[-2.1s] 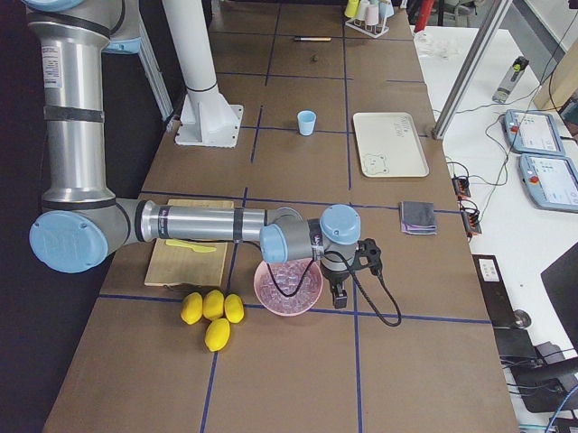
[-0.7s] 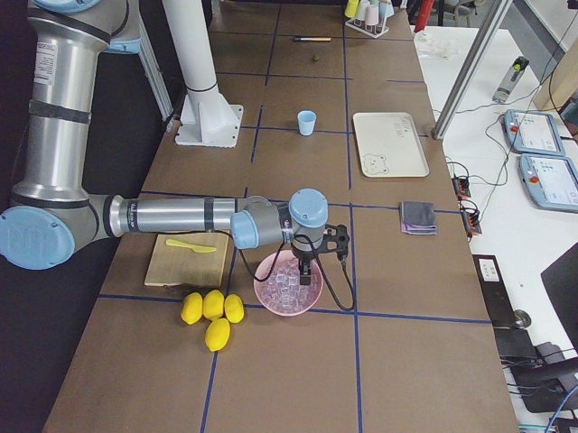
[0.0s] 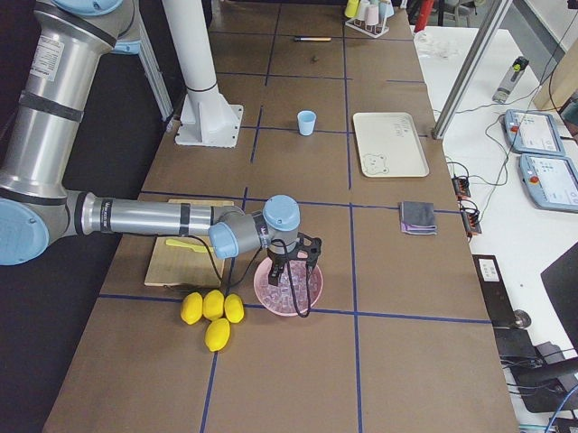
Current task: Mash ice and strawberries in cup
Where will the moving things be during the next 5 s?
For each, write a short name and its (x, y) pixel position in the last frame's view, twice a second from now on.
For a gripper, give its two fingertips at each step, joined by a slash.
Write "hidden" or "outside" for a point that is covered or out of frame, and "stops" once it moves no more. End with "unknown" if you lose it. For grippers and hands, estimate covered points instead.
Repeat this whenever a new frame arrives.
clear ice cube: (275, 286) (275, 286) (275, 286) (276, 286) (277, 284) (279, 273) (281, 259) (284, 246) (292, 193) (301, 141) (305, 115)
robot's right gripper: (285, 256)/(277, 280) (281, 260)/(273, 284) (281, 264)/(273, 286) (280, 266)/(273, 286) (281, 270)/(277, 282) (282, 270)/(278, 283) (282, 270)/(280, 276) (288, 237)/(286, 243) (308, 171)/(306, 177) (312, 119)/(310, 124) (304, 110)/(301, 114)

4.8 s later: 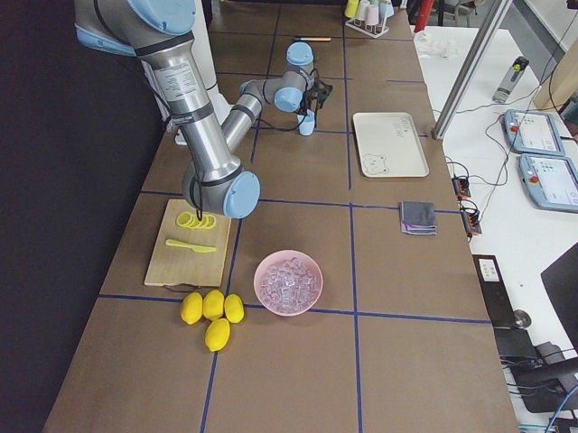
robot's right gripper: (308, 111)/(306, 115) (304, 109)/(302, 113) (305, 110)/(302, 115) (309, 105)/(301, 118) (315, 132)/(306, 145) (308, 187)/(302, 204) (293, 234)/(292, 254) (283, 262)/(290, 283) (277, 269)/(287, 288) (273, 280)/(286, 298) (277, 283)/(289, 301)

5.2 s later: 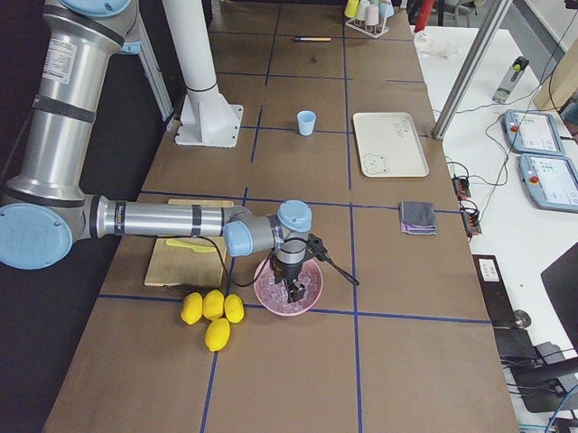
clear ice cube: (292, 297) (291, 295) (291, 294) (286, 284) (293, 250) (306, 203) (305, 153) (303, 117) hidden hidden hidden
robot's right gripper: (278, 283)/(290, 300) (282, 285)/(291, 298) (283, 289)/(287, 294) (278, 281)/(282, 286) (288, 255)/(290, 261) (304, 198)/(305, 204) (309, 140)/(308, 145) (308, 111)/(306, 115) (306, 108)/(304, 112) (308, 105)/(304, 114) (310, 117)/(306, 128)

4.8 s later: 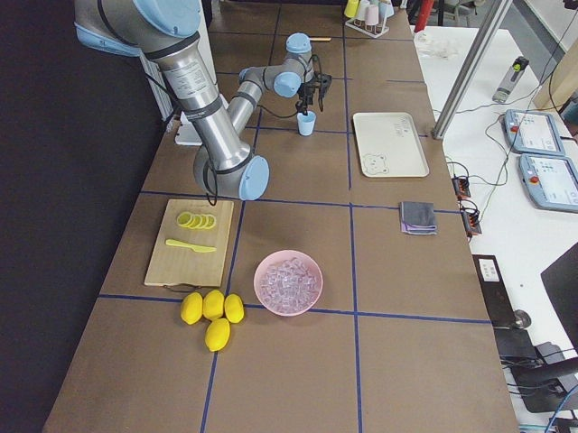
clear ice cube: (293, 291) (293, 291) (293, 291) (293, 291) (293, 291) (293, 291) (293, 291) (298, 271) (306, 235) (315, 199) (310, 165)
robot's right gripper: (310, 105)/(305, 115) (308, 140)/(304, 151) (296, 198)/(296, 216) (284, 241)/(289, 267) (283, 264)/(289, 290) (285, 271)/(290, 296) (284, 273)/(289, 294) (281, 274)/(284, 287) (280, 265)/(281, 271) (308, 205)/(308, 211) (318, 134)/(316, 139)

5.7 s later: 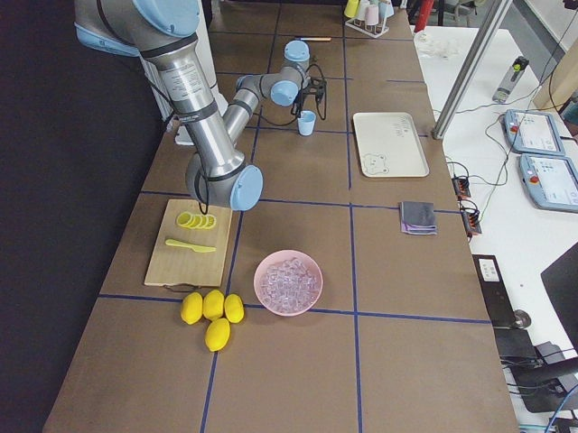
robot's left gripper: outside outside outside outside/(320, 0) (324, 7)/(319, 12) (322, 27)/(320, 34) (317, 44)/(317, 52) (315, 53)/(315, 62) (316, 55)/(315, 64) (316, 59)/(316, 63) (324, 65)/(324, 68)
robot's right gripper: (299, 113)/(298, 117) (304, 108)/(302, 112) (305, 108)/(303, 114) (309, 100)/(304, 114) (325, 109)/(317, 129) (328, 125)/(319, 146) (328, 131)/(319, 151) stops

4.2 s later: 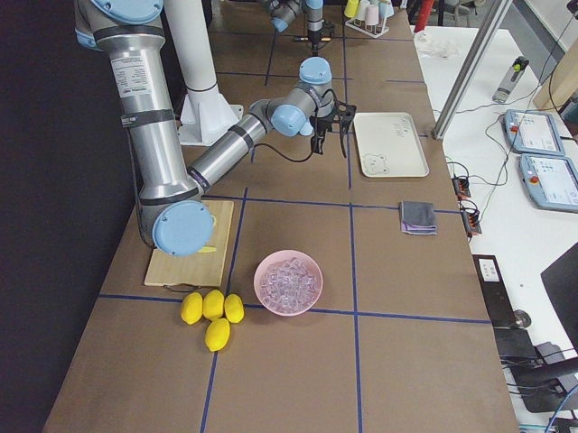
robot's left gripper: (316, 56)/(315, 64) (317, 59)/(317, 63) (327, 73)/(328, 76) (319, 95)/(320, 97) (312, 109)/(313, 111) (309, 111)/(310, 114) (308, 106)/(310, 111) (321, 82)/(322, 88) (331, 46)/(328, 56) (337, 24)/(334, 34) (339, 26)/(337, 35)
robot's right gripper: (329, 132)/(320, 153) (329, 130)/(321, 151) (329, 136)/(321, 158) (329, 155)/(324, 178) (330, 176)/(327, 201) (330, 182)/(328, 207) (331, 185)/(328, 210) (334, 194)/(333, 220) (336, 202)/(335, 228) stops

